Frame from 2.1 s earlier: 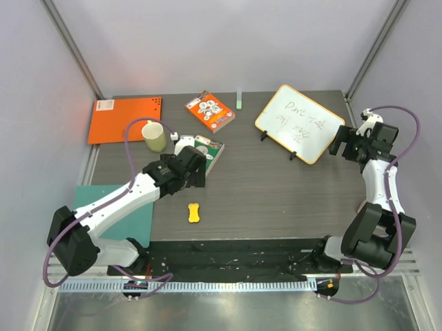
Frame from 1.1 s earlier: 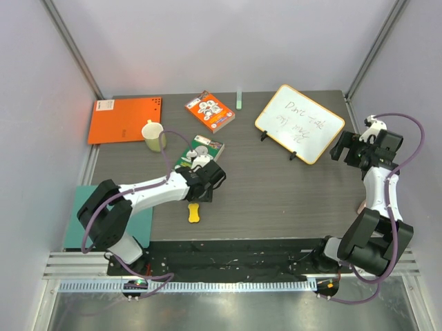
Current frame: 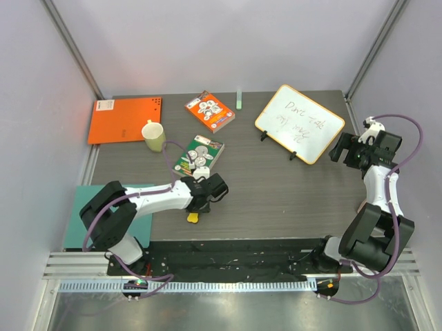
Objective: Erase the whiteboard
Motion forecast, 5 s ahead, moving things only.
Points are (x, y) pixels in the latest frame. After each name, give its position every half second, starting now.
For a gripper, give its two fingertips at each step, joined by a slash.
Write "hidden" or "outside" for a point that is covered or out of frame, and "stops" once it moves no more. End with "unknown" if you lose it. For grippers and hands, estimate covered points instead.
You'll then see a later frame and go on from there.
yellow bone-shaped eraser: (194, 213) (194, 213) (194, 213) (196, 205) (213, 184) (248, 152) (262, 133) (259, 130) (259, 134) (259, 137) (268, 134)
robot's left gripper: (194, 208)/(201, 208) (193, 207)/(200, 208) (193, 207)/(200, 208) (191, 205)/(198, 205) (213, 180)/(219, 181) (254, 146)/(260, 147) (266, 125)/(272, 126) (265, 125)/(271, 126) (264, 130)/(270, 131) (260, 136)/(266, 137) (266, 128)/(272, 129)
robot's right gripper: (331, 153)/(353, 159) (331, 154)/(353, 160) (330, 155)/(351, 161) (329, 156)/(350, 162) (330, 151)/(350, 156) (341, 137)/(357, 143) (341, 127)/(354, 132) (331, 122)/(340, 125) (327, 121)/(328, 121) (325, 125)/(325, 125) (325, 130)/(325, 129)

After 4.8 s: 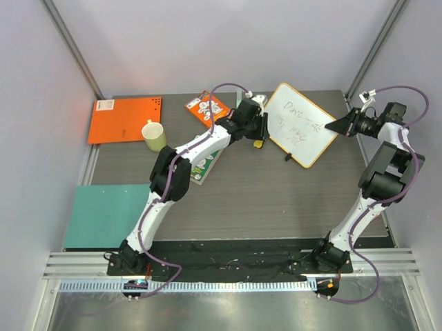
yellow bone-shaped eraser: (260, 139) (277, 130) (283, 125) (307, 140) (288, 136) (277, 120) (304, 142) (280, 123) (282, 124) (308, 135) (307, 126)
robot's left gripper: (263, 135)/(268, 136) (276, 121)/(282, 122) (286, 119)/(292, 120) (311, 136)/(317, 137) (287, 131)/(293, 131) (282, 115)/(288, 116) (304, 138)/(310, 139) (273, 113)/(279, 113) (278, 118)/(283, 118) (309, 132)/(316, 133) (314, 128)/(320, 130)

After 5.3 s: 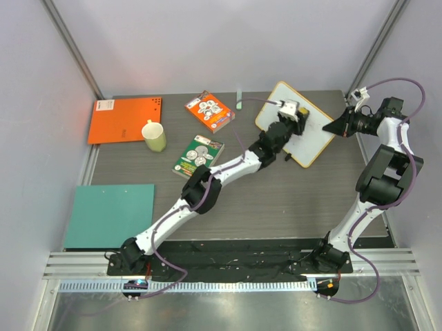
yellow bone-shaped eraser: (302, 117) (286, 111) (303, 125) (300, 129) (299, 141) (306, 134) (309, 132) (309, 134) (311, 126) (293, 113) (295, 115)
robot's left gripper: (299, 112)/(304, 113) (281, 109)/(286, 110) (300, 120)/(305, 122) (299, 128)/(305, 130) (299, 137)/(304, 140) (306, 131)/(311, 133) (312, 125)/(317, 127) (306, 127)/(312, 129) (314, 125)/(320, 127) (279, 104)/(285, 105) (305, 120)/(310, 122)

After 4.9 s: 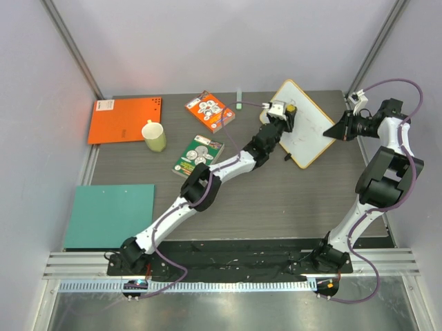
yellow bone-shaped eraser: (290, 112) (306, 120) (270, 109) (279, 128) (273, 131) (254, 164) (255, 164) (255, 164) (255, 164) (256, 165) (258, 162)
yellow-framed whiteboard: (298, 124) (298, 124) (297, 124) (292, 122) (289, 121) stops
robot's left gripper: (291, 111)/(296, 112) (304, 116)/(309, 118) (260, 98)/(264, 98) (280, 126)/(285, 127) (273, 129)/(278, 131) (254, 162)/(259, 165) (239, 166)/(255, 173) (247, 159)/(261, 166) (251, 161)/(261, 166) (254, 164)/(260, 167) (257, 164)/(257, 164)
robot's right gripper: (322, 135)/(323, 135) (323, 136)/(323, 135) (321, 133)/(322, 133) (316, 131)/(317, 130) stops

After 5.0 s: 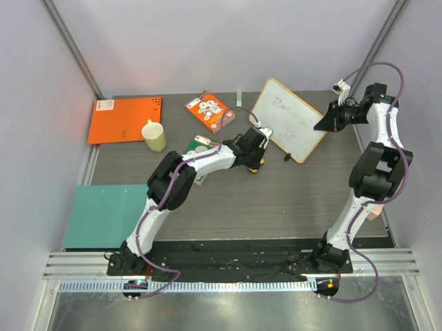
yellow bone-shaped eraser: (257, 165) (265, 131) (281, 102) (273, 104) (288, 107) (273, 102) (288, 108) (284, 100) (280, 101) (306, 120) (311, 129)
robot's left gripper: (257, 164)/(257, 164) (266, 131)/(266, 131) (283, 101)/(284, 101) (273, 104)/(273, 104) (291, 110)/(291, 110) (266, 100)/(266, 100) (297, 116)/(297, 116) (285, 101)/(286, 101) (279, 103)/(279, 103) (306, 122)/(306, 122) (312, 132)/(313, 132)

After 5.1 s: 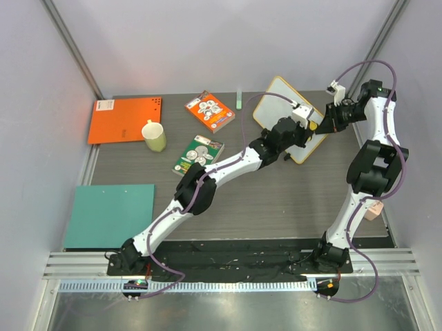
yellow bone-shaped eraser: (311, 130) (298, 147) (295, 144) (288, 135) (283, 131) (283, 134) (287, 139) (284, 135) (277, 127) (265, 116) (263, 121)
robot's left gripper: (311, 133)/(312, 133) (297, 147)/(298, 147) (295, 144)/(295, 144) (287, 134)/(287, 134) (274, 118)/(275, 118) (285, 136)/(286, 136) (289, 139)/(289, 139) (285, 142)/(285, 142) (278, 126)/(278, 126) (257, 109)/(257, 108) (263, 125)/(264, 125)

